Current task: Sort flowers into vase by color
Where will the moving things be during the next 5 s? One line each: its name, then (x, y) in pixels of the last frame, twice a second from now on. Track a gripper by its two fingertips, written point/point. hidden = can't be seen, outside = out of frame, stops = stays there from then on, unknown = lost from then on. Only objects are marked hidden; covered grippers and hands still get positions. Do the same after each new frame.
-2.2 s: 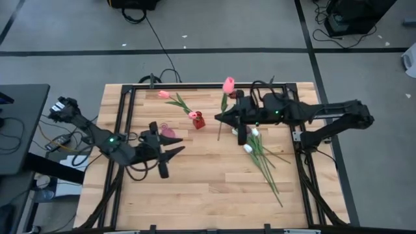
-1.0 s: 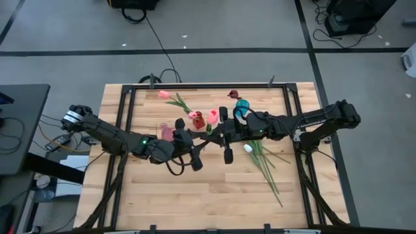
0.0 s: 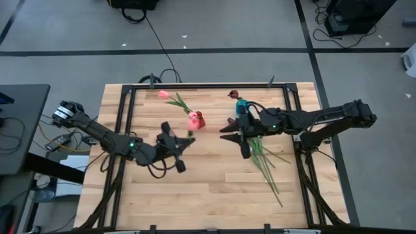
pink tulip: (191, 132) (182, 117) (181, 106) (185, 100) (195, 98) (197, 102) (198, 115) stops
robot's left gripper: (195, 138)/(195, 139) (190, 120)/(190, 120) (190, 106)/(190, 106) (193, 101)/(193, 102) (201, 103)/(201, 104) (200, 105)/(201, 106) (198, 106)/(203, 111) (194, 109)/(199, 115) (189, 119)/(193, 125) (185, 127)/(188, 134) (186, 145)/(188, 153)
robot's right gripper: (221, 137)/(220, 131) (228, 132)/(229, 127) (227, 140)/(226, 135) (224, 144)/(223, 139) (222, 147)/(222, 141) (222, 147)/(222, 141) (222, 146)/(222, 141) (222, 146)/(222, 141) (225, 143)/(225, 138) (234, 143)/(235, 139) (252, 142)/(254, 139)

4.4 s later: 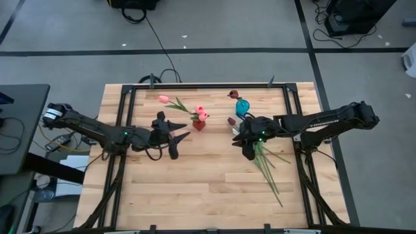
dark red tulip: (254, 139) (254, 139) (254, 139) (254, 139) (254, 139) (254, 139) (254, 139) (253, 140) (248, 142) (236, 150) (214, 147)
dark red tulip: (259, 148) (259, 148) (259, 148) (259, 148) (259, 148) (259, 148) (259, 148) (259, 147) (255, 145) (248, 144) (246, 144)
white tulip: (263, 172) (263, 172) (263, 172) (263, 172) (263, 172) (263, 172) (263, 172) (263, 172) (263, 173) (258, 171) (233, 169)
white tulip: (255, 156) (255, 156) (255, 156) (255, 156) (255, 156) (255, 156) (255, 156) (256, 154) (256, 146) stops
robot's left gripper: (187, 125)/(190, 132) (186, 143)/(188, 151) (186, 150)/(188, 158) (185, 149)/(186, 157) (184, 148)/(186, 156) (184, 148)/(186, 156) (184, 148)/(186, 156) (184, 148)/(186, 156) (184, 150)/(186, 158) (185, 156)/(186, 164) (196, 154)/(198, 161)
robot's right gripper: (232, 144)/(233, 140) (249, 144)/(251, 140) (252, 141)/(255, 138) (258, 155)/(260, 151) (260, 155)/(261, 154) (258, 155)/(259, 153) (259, 157)/(261, 154) (262, 159)/(264, 157) (264, 156)/(264, 155) (243, 156)/(243, 156) (213, 156)/(213, 155)

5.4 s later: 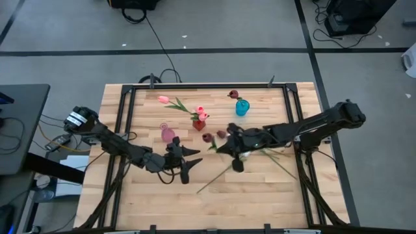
dark red tulip: (214, 145) (241, 110) (248, 77) (243, 79) (241, 84) (239, 90) stops
robot's left gripper: (200, 152)/(202, 159) (197, 158)/(199, 166) (191, 154)/(192, 162) (190, 155)/(192, 163) (190, 156)/(191, 164) (190, 156)/(191, 164) (190, 156)/(191, 164) (189, 156)/(191, 164) (189, 156)/(191, 164) (200, 160)/(202, 167) (219, 166)/(222, 173)
robot's right gripper: (216, 151)/(216, 151) (239, 117)/(240, 116) (246, 87)/(246, 87) (240, 87)/(241, 87) (241, 92)/(242, 91) (242, 96)/(245, 93) (245, 96)/(247, 93) (254, 127)/(256, 124) (251, 152)/(253, 149) (247, 158)/(248, 154) (241, 157)/(242, 153)

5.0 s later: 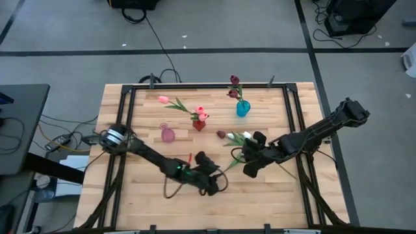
white tulip: (227, 168) (227, 168) (227, 168) (225, 164) (210, 158) (192, 155) (193, 154) (203, 157) (206, 156) (208, 156) (212, 156)
robot's left gripper: (219, 166)/(222, 173) (223, 163)/(226, 169) (226, 164)/(228, 169) (223, 165)/(223, 165) (209, 156)/(209, 156) (190, 155)/(190, 155) (194, 156)/(194, 156) (203, 160)/(203, 160) (203, 160)/(203, 160) (204, 157)/(205, 166) (209, 154)/(211, 161)
robot's right gripper: (241, 157)/(242, 153) (241, 157)/(242, 153) (240, 157)/(241, 153) (241, 159)/(241, 155) (245, 154)/(246, 150) (239, 157)/(239, 153) (217, 159)/(217, 154) (209, 161)/(209, 153) (208, 156)/(209, 152) (211, 155)/(212, 153) (212, 156)/(212, 155)

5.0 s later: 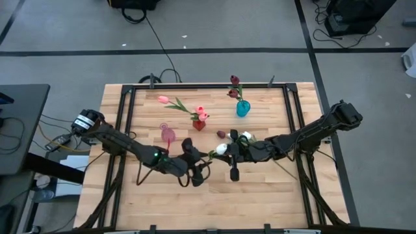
white tulip: (212, 156) (211, 156) (188, 147) (158, 127) (144, 113) (140, 106) (142, 107) (147, 109) (150, 113) (154, 122) (154, 122)
robot's left gripper: (209, 154)/(211, 161) (212, 159)/(212, 159) (195, 154)/(195, 154) (162, 129)/(162, 129) (149, 114)/(149, 114) (148, 109)/(148, 109) (149, 109)/(149, 109) (155, 112)/(155, 112) (156, 113)/(161, 119) (156, 117)/(161, 124) (153, 118)/(158, 126)
robot's right gripper: (212, 156)/(212, 155) (212, 160)/(212, 156) (219, 162)/(219, 154) (216, 165)/(216, 158) (215, 166)/(215, 159) (214, 165)/(214, 157) stops

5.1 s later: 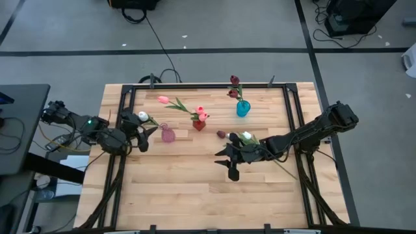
dark red tulip: (246, 144) (246, 144) (246, 144) (246, 144) (246, 144) (246, 144) (247, 144) (250, 145) (248, 147) (241, 149) (235, 143)
robot's left gripper: (153, 118)/(158, 127) (146, 120)/(149, 130) (143, 140)/(145, 147) (153, 168)/(153, 177) (153, 182)/(152, 191) (155, 188)/(154, 198) (155, 190)/(155, 200) (155, 190)/(155, 200) (156, 191)/(155, 201) (158, 189)/(157, 199) (155, 190)/(153, 201)
robot's right gripper: (215, 162)/(215, 155) (216, 162)/(216, 155) (216, 162)/(217, 156) (237, 153)/(239, 147) (238, 148)/(239, 144) (233, 148)/(233, 143) (238, 145)/(238, 141) (241, 145)/(241, 141) (242, 146)/(242, 145) (233, 148)/(233, 148) (228, 145)/(228, 145)

